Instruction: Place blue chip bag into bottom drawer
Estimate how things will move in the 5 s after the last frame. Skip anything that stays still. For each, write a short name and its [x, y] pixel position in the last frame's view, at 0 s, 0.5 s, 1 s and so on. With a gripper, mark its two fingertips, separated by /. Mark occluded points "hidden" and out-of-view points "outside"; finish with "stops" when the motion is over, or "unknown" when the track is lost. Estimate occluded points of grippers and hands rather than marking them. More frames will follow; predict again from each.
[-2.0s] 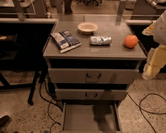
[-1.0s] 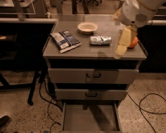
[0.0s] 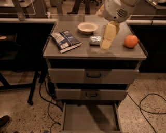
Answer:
blue chip bag: [65, 41] [65, 41] [65, 41] [65, 41] [65, 41] [65, 41] [65, 41] [65, 41] [64, 40] [64, 39] [65, 38]
robot gripper: [103, 52]/[97, 15] [91, 48]/[84, 15] [80, 43]/[71, 16] [73, 40]/[64, 15] [71, 42]/[63, 17] [71, 45]/[63, 21] [73, 48]/[65, 27] [72, 49]/[66, 30] [71, 47]/[66, 33] [70, 45]/[67, 36] [70, 42]/[68, 39]

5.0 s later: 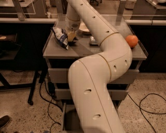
blue chip bag: [65, 38] [65, 33] [63, 29] [63, 33] [63, 41] [62, 52] [63, 54] [65, 66] [69, 76] [72, 86] [75, 97]
robot gripper: [70, 42]/[68, 39] [70, 37]/[69, 35] [68, 35]/[67, 32] [68, 38]/[68, 35] [68, 46]/[67, 43] [67, 57]/[66, 54] [67, 58]/[66, 55] [68, 71]/[68, 68] [71, 82]/[71, 79] [73, 92]/[73, 89] [76, 104]/[76, 101]

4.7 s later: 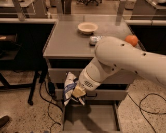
blue chip bag: [73, 89] [76, 101] [78, 113] [80, 122] [81, 122] [83, 121] [84, 121] [87, 121] [89, 120] stops
robot gripper: [74, 95]/[74, 92] [77, 108]/[77, 105] [80, 120]/[79, 117] [81, 129]/[81, 126] [82, 129]/[82, 126] [83, 126]/[83, 124] [84, 125]/[84, 123] [87, 125]/[87, 123] [89, 123]/[89, 121] [90, 121]/[90, 119] [89, 121]/[89, 119]

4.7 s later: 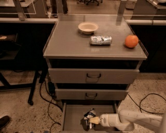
blue chip bag: [90, 119] [90, 119] [89, 119] [88, 118] [87, 118] [87, 119] [86, 121] [86, 122] [86, 122] [85, 122] [84, 122]
robot gripper: [90, 121]/[90, 119] [89, 120]/[89, 118] [88, 120]/[88, 118] [88, 120]/[88, 118] [86, 119]/[86, 117] [86, 121]/[86, 119] [86, 122]/[86, 120] [85, 123]/[85, 121] [85, 123]/[85, 121] [84, 124]/[85, 121] [81, 124]/[84, 118]

